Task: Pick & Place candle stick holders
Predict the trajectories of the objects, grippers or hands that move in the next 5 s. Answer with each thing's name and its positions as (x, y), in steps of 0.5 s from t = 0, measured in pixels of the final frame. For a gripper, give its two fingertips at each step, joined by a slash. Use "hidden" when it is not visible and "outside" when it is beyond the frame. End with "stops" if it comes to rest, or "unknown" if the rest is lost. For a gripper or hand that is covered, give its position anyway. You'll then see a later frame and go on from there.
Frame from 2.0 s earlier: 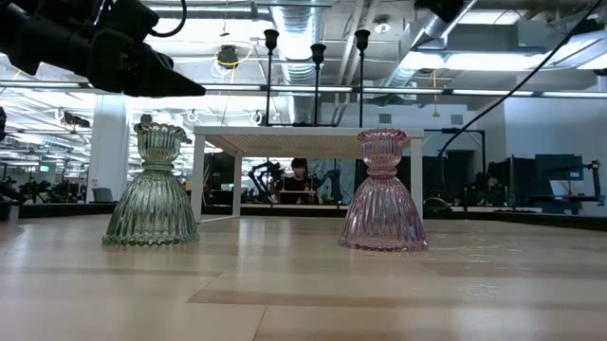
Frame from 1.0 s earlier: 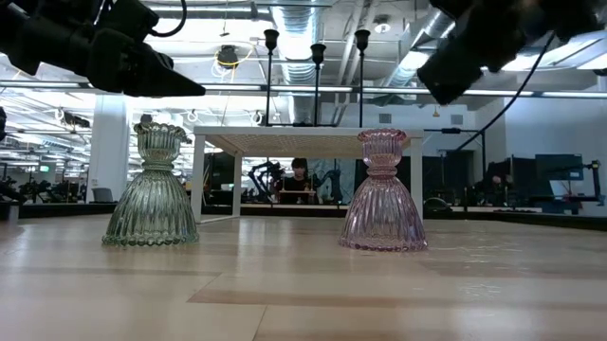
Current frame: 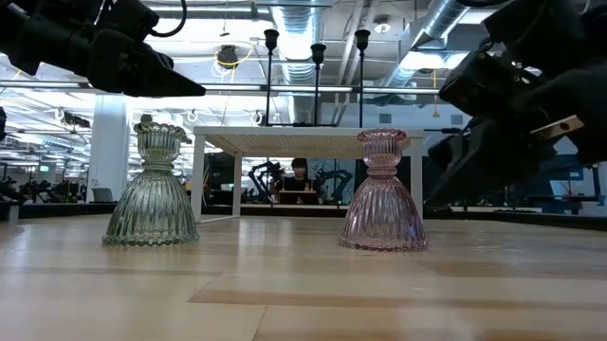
pink ribbed glass candlestick holder: (383, 190) (383, 190) (383, 190) (383, 190) (383, 190) (383, 190) (376, 161) (365, 113) (346, 65) (337, 70) (344, 98)
right gripper: (425, 204)/(429, 153) (414, 190)/(419, 147) (403, 173)/(413, 136) (396, 160)/(408, 128) (380, 168)/(392, 145) (366, 164)/(361, 168) (356, 131)/(344, 149) (346, 83)/(338, 102) (327, 40)/(323, 61) (319, 55)/(319, 64) (324, 85)/(331, 88)

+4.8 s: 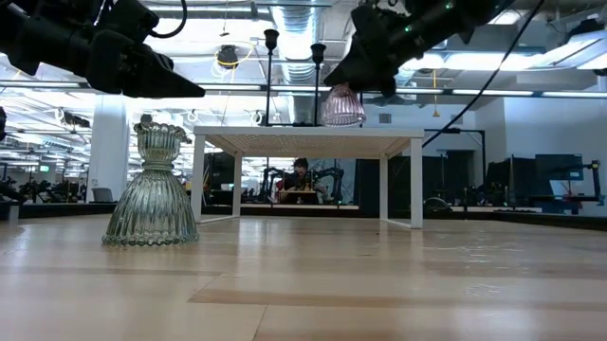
pink ribbed glass candlestick holder: (343, 96) (344, 102) (345, 109) stops
left gripper: (204, 92)/(200, 93) (204, 92)/(200, 93) (204, 92)/(200, 93) (204, 92)/(200, 93) (204, 92)/(200, 93) (203, 90)/(186, 93) (199, 85)/(169, 95) (114, 93)/(152, 102) (120, 116)/(155, 117) (126, 144)/(152, 136) (139, 147)/(165, 141)
right gripper: (323, 81)/(330, 84) (326, 91)/(332, 93) (328, 100)/(335, 101) (330, 94)/(352, 102) (377, 48)/(381, 68) (424, 36)/(421, 36) (465, 36)/(454, 15) (473, 81)/(467, 46) stops

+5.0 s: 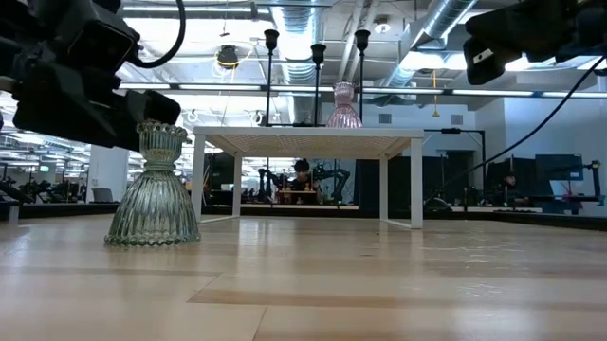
green ribbed glass candlestick holder: (155, 185) (155, 185) (156, 185) (155, 183) (162, 163) (216, 104) (263, 53) (278, 75) (289, 104) stops
left gripper: (139, 147)/(165, 141) (144, 149)/(176, 150) (150, 150)/(184, 157) (158, 146)/(182, 156) (174, 129)/(191, 141) (226, 71)/(232, 86) (271, 21)/(268, 37) (288, 51)/(283, 61) (302, 86)/(295, 90) (302, 90)/(295, 93) (302, 92)/(290, 97)
right gripper: (472, 81)/(466, 46) (472, 82)/(465, 47) (472, 82)/(465, 47) (472, 82)/(465, 47) (472, 83)/(465, 48) (472, 84)/(465, 49) (472, 86)/(465, 51) (474, 90)/(465, 54) (475, 93)/(466, 56) stops

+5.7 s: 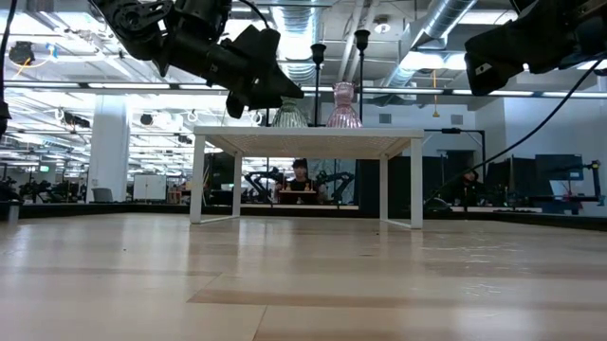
left gripper: (303, 95)/(283, 102) (305, 80)/(287, 90) (306, 65)/(291, 79) outside outside outside outside outside (172, 78)/(148, 88) stops
right gripper: (476, 95)/(467, 58) (476, 95)/(467, 58) (476, 95)/(467, 58) (476, 95)/(467, 58) (476, 95)/(467, 58) (477, 94)/(468, 57) (483, 85)/(476, 49) (490, 76)/(483, 40) (501, 71)/(496, 36) (515, 78)/(512, 43) (507, 105)/(504, 72)

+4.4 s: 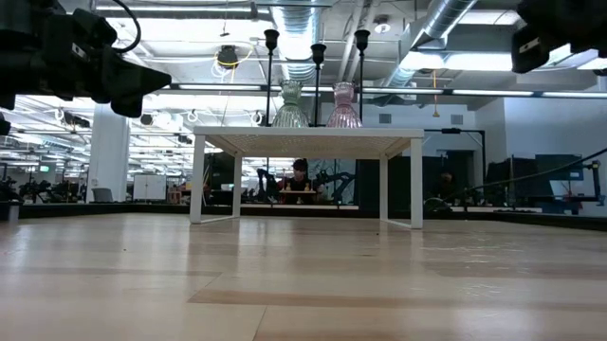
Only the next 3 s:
right gripper: (516, 72)/(513, 37) (509, 100)/(505, 66) (507, 113)/(503, 79) stops

